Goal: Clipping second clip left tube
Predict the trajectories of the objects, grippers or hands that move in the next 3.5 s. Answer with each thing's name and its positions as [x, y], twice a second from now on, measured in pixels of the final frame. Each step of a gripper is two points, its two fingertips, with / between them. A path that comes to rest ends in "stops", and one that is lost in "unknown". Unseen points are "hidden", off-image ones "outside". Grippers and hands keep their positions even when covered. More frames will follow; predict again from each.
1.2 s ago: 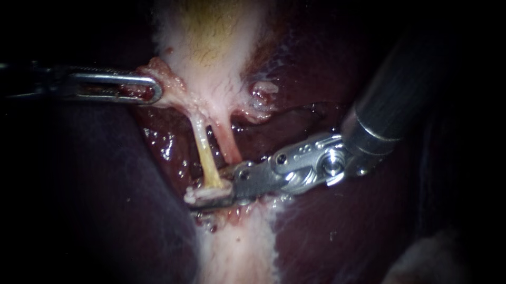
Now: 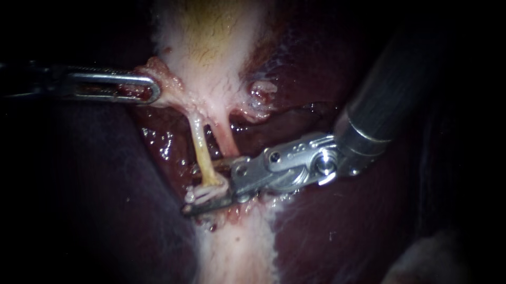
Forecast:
white surgical clip: [207, 191] [211, 187] [209, 193] [203, 196] [201, 208] [198, 211] stops
yellow tissue tube: [202, 154] [203, 152] [202, 155] [198, 158] [196, 166] stops
right gripper: [183, 211]/[192, 169] [187, 207]/[191, 165] [183, 215]/[187, 175] [174, 221]/[181, 180] [170, 237]/[172, 193] [167, 237]/[168, 198] [167, 232]/[170, 197] [165, 224]/[168, 199]

